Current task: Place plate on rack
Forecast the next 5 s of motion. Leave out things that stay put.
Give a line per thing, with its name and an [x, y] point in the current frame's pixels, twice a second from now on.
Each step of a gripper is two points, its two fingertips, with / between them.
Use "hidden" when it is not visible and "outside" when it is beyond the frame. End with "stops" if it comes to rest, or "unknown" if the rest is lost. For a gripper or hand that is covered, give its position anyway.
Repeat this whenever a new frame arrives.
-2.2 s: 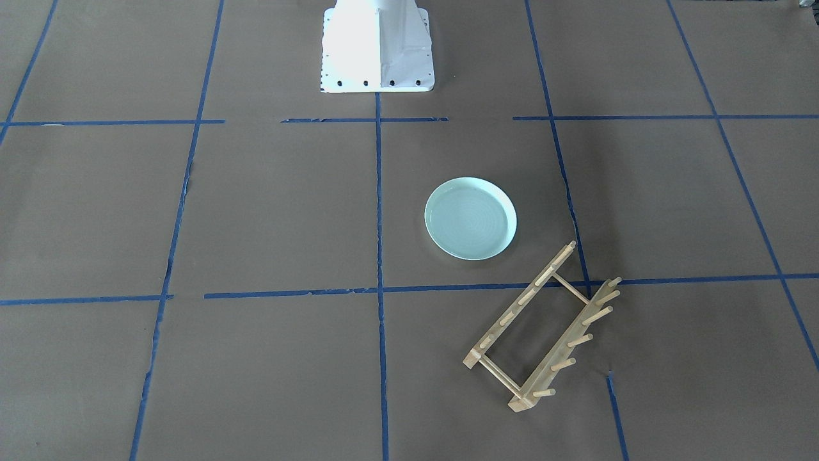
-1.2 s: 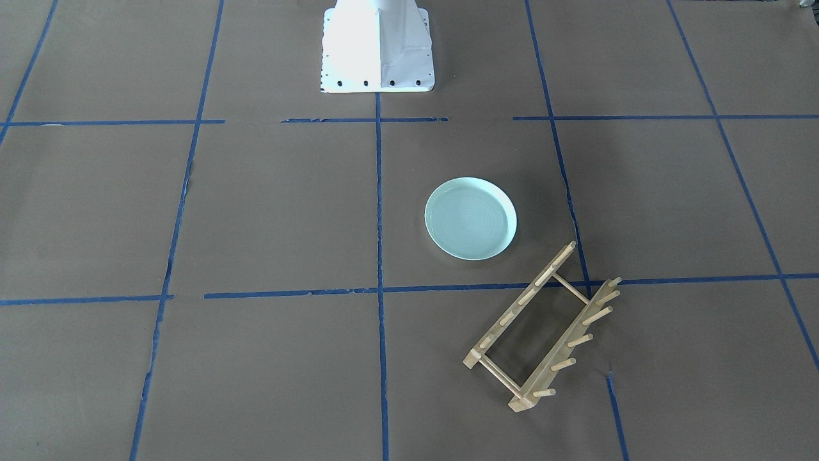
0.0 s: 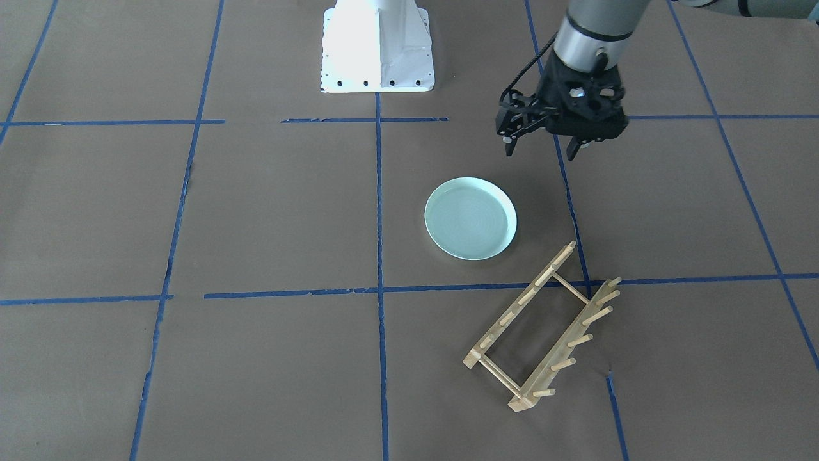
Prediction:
light mint-green plate: [471, 218] [471, 218] [471, 218] [471, 218] [472, 216] [474, 211] [476, 206] [500, 202] [561, 197] [589, 213] [576, 252]
robot's left gripper: [572, 157]/[516, 152] [504, 190]/[453, 187] [468, 206]/[423, 206] [453, 215]/[411, 217] [445, 218]/[414, 219] [431, 220]/[426, 220] [428, 207]/[426, 207] [487, 164]/[486, 164] [567, 147]/[565, 147] [601, 204]/[600, 203] [598, 230]/[599, 230]

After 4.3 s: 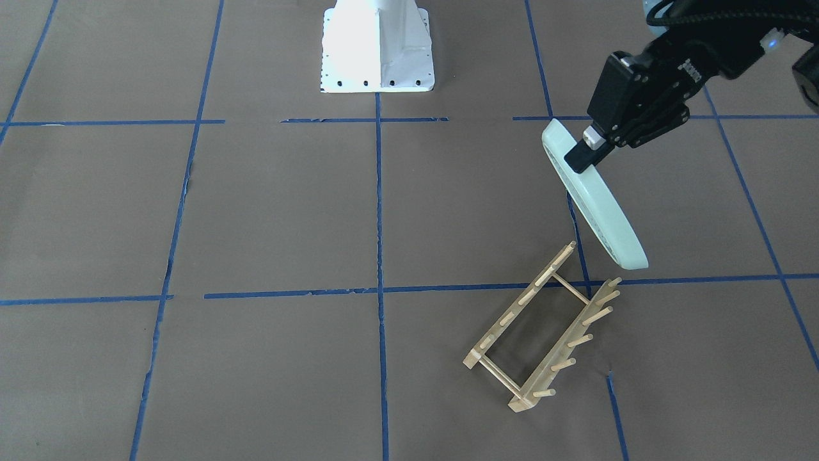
light mint-green plate: [595, 195] [582, 235] [569, 274] [557, 307] [550, 316] [542, 326] [544, 335] [542, 342] [537, 347] [532, 353] [531, 353]
robot's left gripper: [578, 178]/[577, 177] [615, 226]/[616, 225] [583, 246]/[584, 246] [585, 298]/[585, 298] [567, 314]/[568, 314] [558, 317]/[559, 317] [561, 328]/[561, 328] [564, 338]/[564, 338] [556, 339]/[557, 340] [555, 329]/[560, 332] [559, 319]/[543, 314]

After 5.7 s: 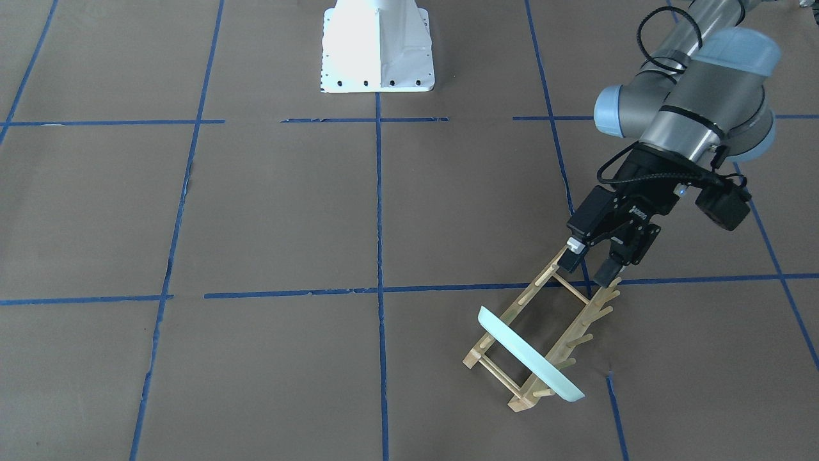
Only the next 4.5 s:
robot's left gripper: [634, 274]/[596, 257] [788, 245]/[728, 222] outside/[817, 218] outside outside outside outside stops

